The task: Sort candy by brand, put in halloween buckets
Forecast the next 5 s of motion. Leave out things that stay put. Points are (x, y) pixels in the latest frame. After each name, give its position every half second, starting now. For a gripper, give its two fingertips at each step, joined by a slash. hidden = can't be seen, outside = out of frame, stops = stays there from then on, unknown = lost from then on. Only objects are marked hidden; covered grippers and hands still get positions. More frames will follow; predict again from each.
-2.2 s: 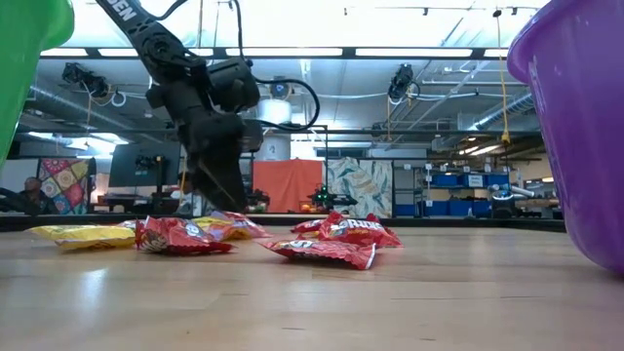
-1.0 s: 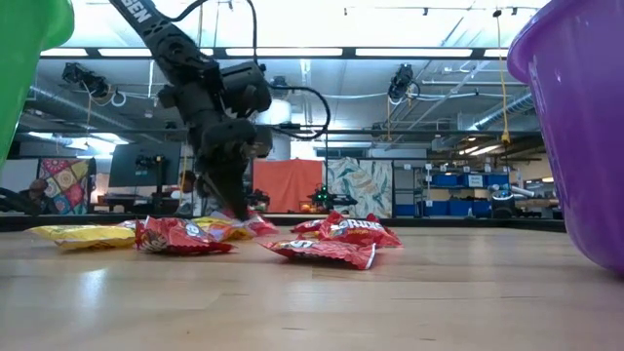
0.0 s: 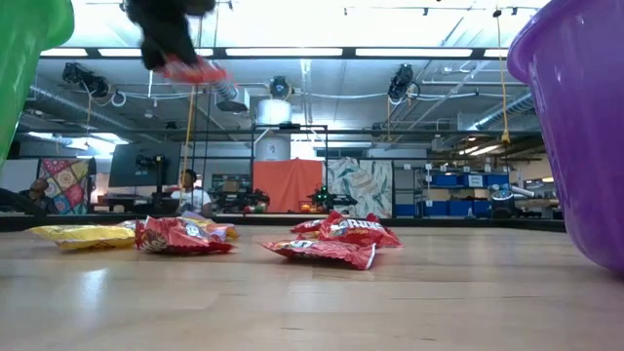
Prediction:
robot's left gripper: (192, 64)/(192, 63) outside outside outside outside (177, 54)/(180, 54) (243, 59)/(248, 58) (231, 106)/(237, 107) (211, 135)/(217, 136) (224, 135)/(229, 131) (230, 131)/(235, 126)
robot's right gripper: outside/(434, 1) outside/(435, 2) outside/(436, 2) outside/(438, 1) outside outside (396, 13)/(402, 17) (406, 49)/(410, 51) (412, 73)/(419, 75) (406, 92)/(409, 100) (380, 59)/(381, 70)

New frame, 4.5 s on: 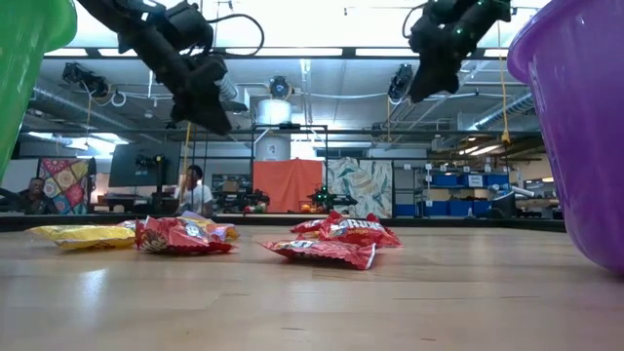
yellow candy packet: hidden hidden hidden hidden hidden hidden hidden hidden (333, 230) (324, 225) (364, 121)
robot's right gripper: (406, 92)/(409, 100) (380, 59)/(381, 70) (357, 90)/(358, 101) (321, 134)/(322, 145) (343, 206)/(346, 213) (339, 200)/(345, 212) (352, 225)/(361, 234) (351, 228)/(360, 236) (353, 232)/(359, 236) (345, 223)/(345, 223) (374, 115)/(374, 115)

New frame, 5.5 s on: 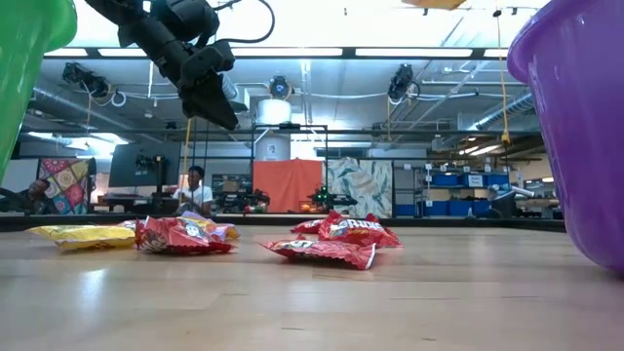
red candy packet: (315, 229) (315, 229) (315, 229) (315, 229) (315, 229) (315, 229) (315, 229) (315, 229) (315, 229) (313, 208) (310, 186)
robot's left gripper: (233, 129)/(236, 124) (229, 133)/(231, 128) (228, 133)/(230, 128) (226, 134)/(228, 130) (232, 130)/(235, 125) (269, 133)/(275, 128) (287, 196)/(293, 193) (306, 182)/(319, 175) (305, 232)/(320, 227) (312, 233)/(326, 226) (316, 229)/(318, 228)
robot's right gripper: outside outside outside outside (413, 19)/(416, 23) outside outside outside stops

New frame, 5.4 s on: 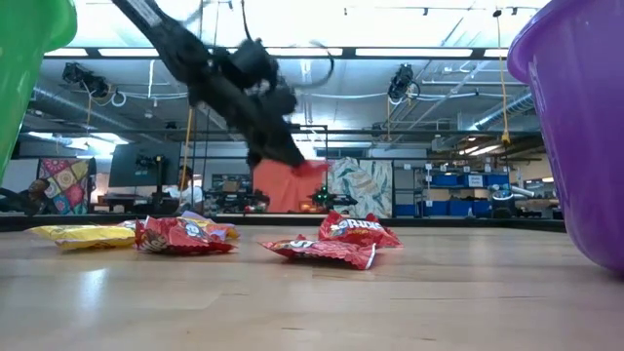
red candy packet: (308, 169) (231, 118) (174, 65) (130, 10) (186, 33) (214, 80) (205, 133) (212, 135) (225, 130) (244, 118) (209, 35)
robot's left gripper: (305, 167)/(306, 166) (217, 124)/(217, 122) (154, 69)/(154, 66) outside outside (212, 79)/(212, 79) (201, 134)/(201, 134) (205, 128)/(205, 128) (224, 135)/(225, 135) (241, 113)/(242, 113) (210, 14)/(210, 14)
robot's right gripper: outside outside outside outside outside outside (457, 23)/(465, 22) (456, 46)/(467, 42) (445, 47)/(455, 43) (430, 48)/(437, 47) (441, 44)/(448, 45)

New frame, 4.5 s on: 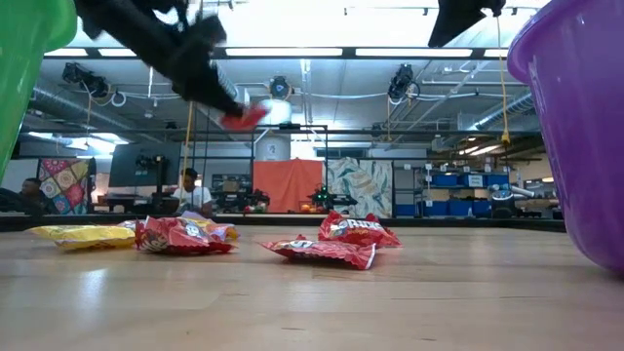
red candy packet: (244, 118) (209, 35) (211, 28) (232, 65) (235, 97) (234, 87) (238, 48) (241, 9) hidden hidden (161, 0)
robot's left gripper: (241, 113)/(242, 113) (210, 14)/(210, 14) (212, 19)/(212, 19) (237, 60)/(237, 60) (233, 99)/(234, 99) (238, 108)/(238, 108) (258, 85)/(258, 85) (257, 6)/(257, 5) outside outside outside
robot's right gripper: (430, 48)/(437, 47) (441, 44)/(448, 45) (439, 39)/(446, 38) (441, 52)/(448, 48) (445, 54)/(453, 49) (432, 64)/(440, 61) (385, 73)/(389, 78) (385, 4)/(386, 18) outside outside outside

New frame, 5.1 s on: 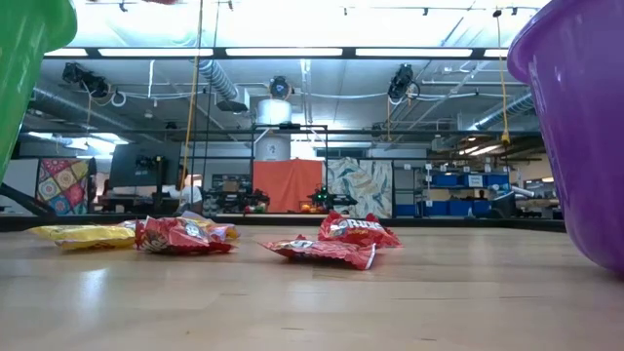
robot's left gripper: outside outside outside (189, 73)/(197, 75) (207, 90)/(215, 100) (254, 89)/(264, 93) (261, 90)/(270, 88) (277, 116)/(283, 110) (300, 77)/(299, 62) (259, 5)/outside outside
robot's right gripper: outside outside outside outside outside (432, 4)/(437, 9) (432, 18)/(439, 21) (392, 39)/(396, 45) (367, 53)/(371, 61) (379, 55)/(376, 67) (350, 59)/(352, 65)

